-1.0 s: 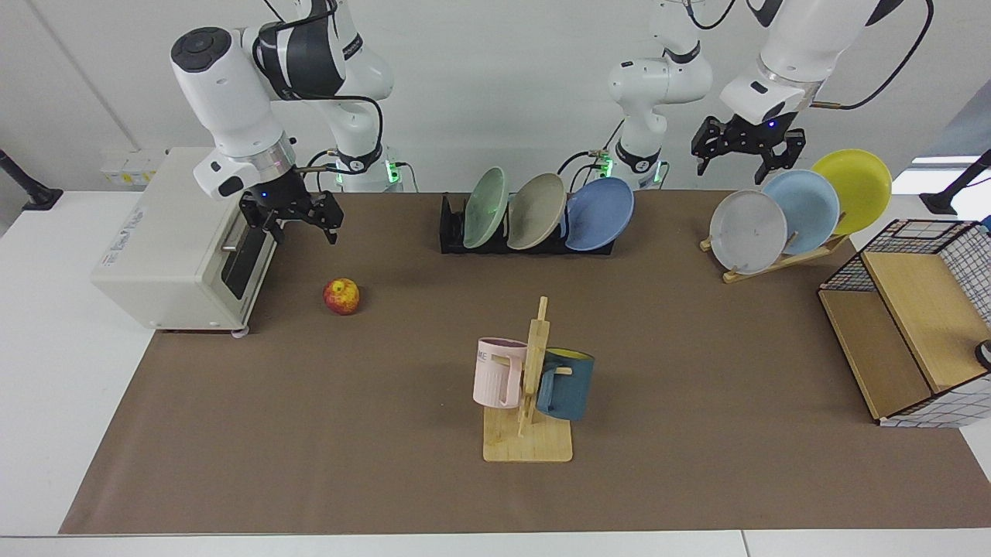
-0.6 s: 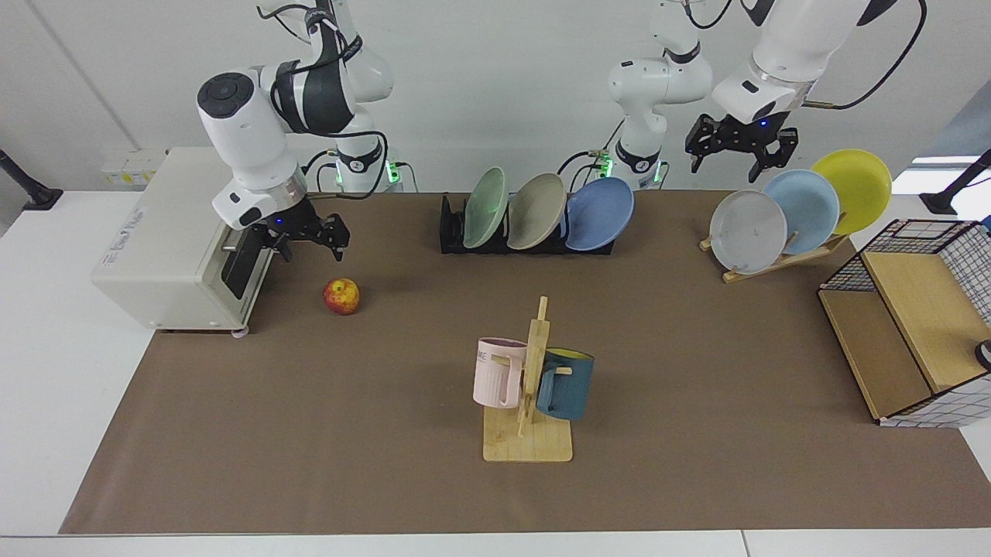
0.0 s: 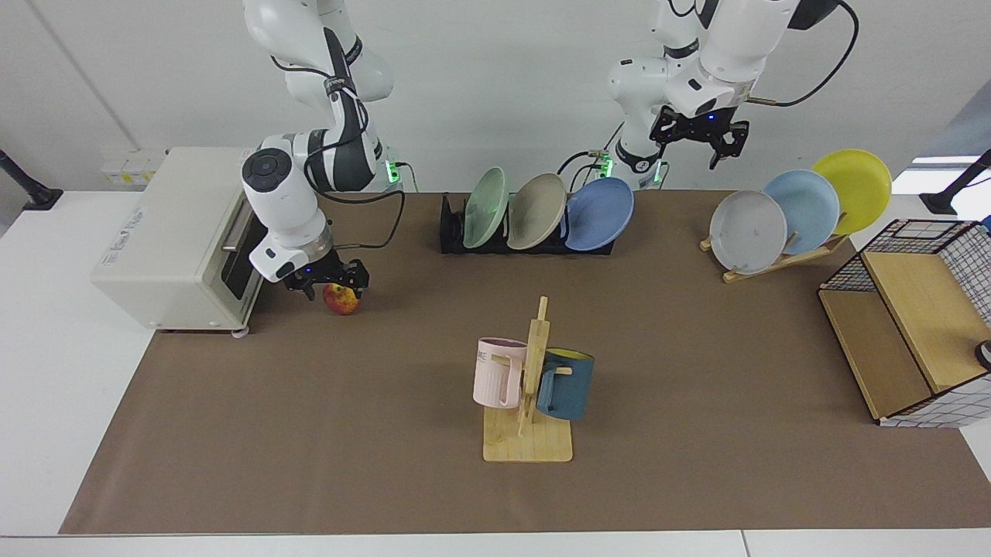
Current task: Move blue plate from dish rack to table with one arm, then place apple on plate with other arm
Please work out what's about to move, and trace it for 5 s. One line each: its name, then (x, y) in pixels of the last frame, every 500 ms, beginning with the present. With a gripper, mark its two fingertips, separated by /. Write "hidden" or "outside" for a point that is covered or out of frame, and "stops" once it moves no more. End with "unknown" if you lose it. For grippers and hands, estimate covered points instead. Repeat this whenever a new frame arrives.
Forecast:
red-yellow apple: (342, 296) (342, 296) (335, 297) (333, 299) (332, 300) (330, 299) (328, 297) (334, 293) (346, 286) (384, 271) (437, 257)
blue plate: (598, 213) (598, 213) (598, 213) (598, 213) (598, 213) (601, 211) (619, 190) (629, 200) (622, 236) (588, 273) (553, 296)
robot's left gripper: (663, 157)/(711, 166) (638, 159)/(683, 167) (623, 173)/(665, 182) (618, 197)/(659, 205) (613, 205)/(641, 211) (636, 211)/(638, 211) (662, 181)/(664, 181) (687, 189)/(689, 189) (676, 235)/(678, 235) (625, 275)/(627, 275) (594, 298)/(596, 299)
robot's right gripper: (315, 299)/(359, 297) (318, 304)/(360, 302) (318, 307)/(355, 305) (321, 308)/(353, 306) (320, 309)/(352, 307) (317, 309)/(350, 307) (316, 307)/(349, 305) (320, 306)/(354, 303) (338, 298)/(374, 292) (367, 281)/(405, 277) (423, 265)/(459, 263)

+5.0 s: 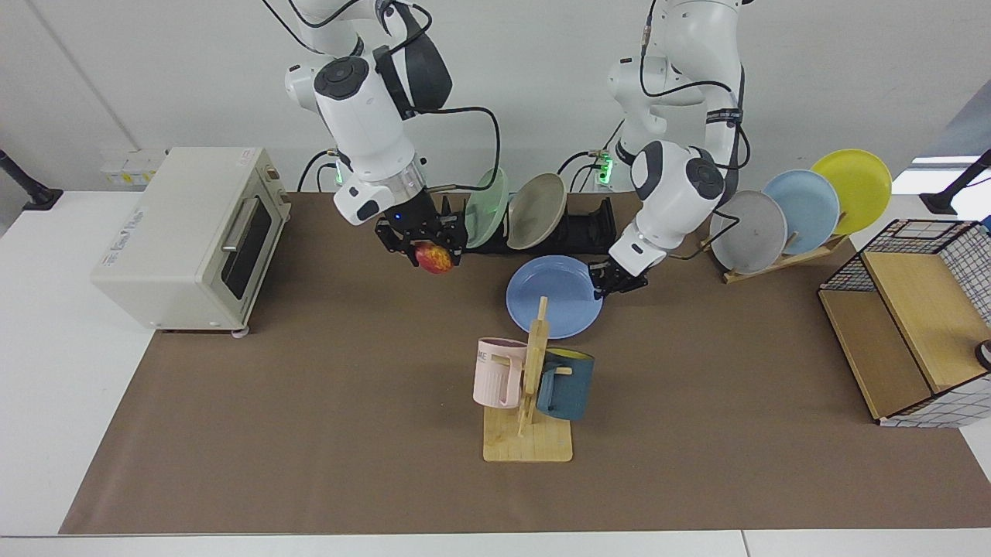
red-yellow apple: (435, 257) (471, 266) (498, 277) (507, 284) stops
blue plate: (554, 296) (523, 303) stops
robot's left gripper: (595, 298)/(597, 298) (559, 306)/(566, 308) (561, 300)/(598, 308) (616, 292)/(657, 297) (717, 262)/(764, 263) (745, 255)/(794, 257) (759, 251)/(809, 252) (758, 252)/(808, 253) (758, 251)/(808, 252) (759, 250)/(809, 250) (760, 233)/(812, 234)
robot's right gripper: (421, 265)/(457, 263) (457, 273)/(492, 272) (485, 285)/(518, 285) (496, 294)/(527, 294) (498, 293)/(529, 293) (494, 295)/(534, 293) (452, 293)/(497, 289) (342, 251)/(394, 242) (254, 218)/(311, 213) (213, 198)/(273, 198) (216, 199)/(276, 199)

